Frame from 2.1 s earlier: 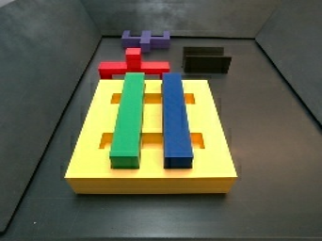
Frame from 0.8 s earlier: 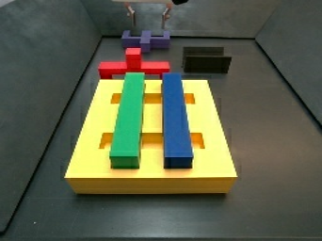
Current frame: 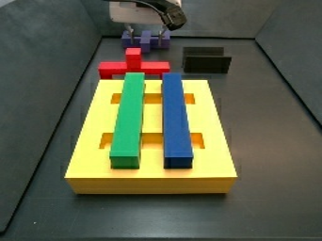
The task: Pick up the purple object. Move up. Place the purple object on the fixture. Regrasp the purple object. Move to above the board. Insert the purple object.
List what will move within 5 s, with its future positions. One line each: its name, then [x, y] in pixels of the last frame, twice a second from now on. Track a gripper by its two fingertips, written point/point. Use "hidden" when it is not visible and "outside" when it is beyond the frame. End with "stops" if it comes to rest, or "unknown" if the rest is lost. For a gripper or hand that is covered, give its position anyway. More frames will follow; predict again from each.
purple three-pronged block: [146, 41] [146, 40] [144, 40] [143, 40] [141, 38] [139, 25] [158, 22] [174, 21] [183, 26] [191, 29] [200, 38]
robot gripper: [132, 44]/[159, 46] [140, 47]/[151, 48] [138, 47]/[150, 48] [137, 47]/[149, 48] [135, 45]/[147, 47] [133, 32]/[146, 33] [151, 30]/[166, 30] [167, 29]/[183, 29] [177, 31]/[193, 32] [185, 31]/[202, 32] [195, 38]/[211, 39]

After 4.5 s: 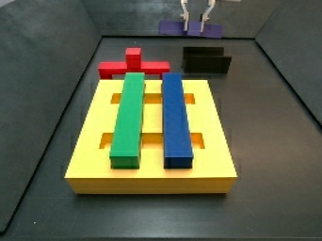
purple three-pronged block: [191, 29] [200, 38] [209, 46] [209, 50] stops
robot gripper: [185, 31]/[202, 32] [195, 38]/[211, 39] [205, 45]/[220, 45] [205, 49]/[220, 49] [199, 48]/[233, 48] [200, 49]/[235, 48] [200, 41]/[234, 42] [201, 37]/[234, 39] [201, 39]/[234, 41] [200, 43]/[233, 45] [199, 47]/[232, 48]

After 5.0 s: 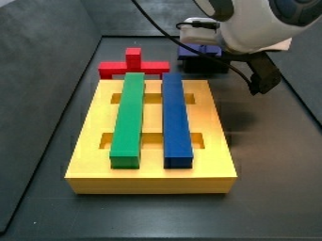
robot gripper: [199, 47]/[232, 48] [199, 49]/[228, 50] [203, 49]/[225, 49] [208, 47]/[223, 48] [208, 48]/[223, 48] [207, 48]/[223, 49] [207, 49]/[222, 49] outside outside outside outside

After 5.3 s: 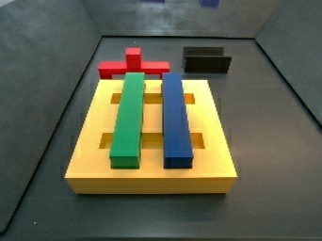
purple three-pronged block: [184, 0] [168, 38] [158, 75] [153, 96] [148, 108] [149, 114] [151, 114] [152, 115] [149, 116] stops
robot gripper: outside outside [140, 63]/[177, 62] [135, 87]/[169, 85] [132, 101]/[164, 100] [133, 107]/[164, 106] [135, 107]/[166, 106] [137, 108]/[168, 107] [133, 109]/[163, 108] stops

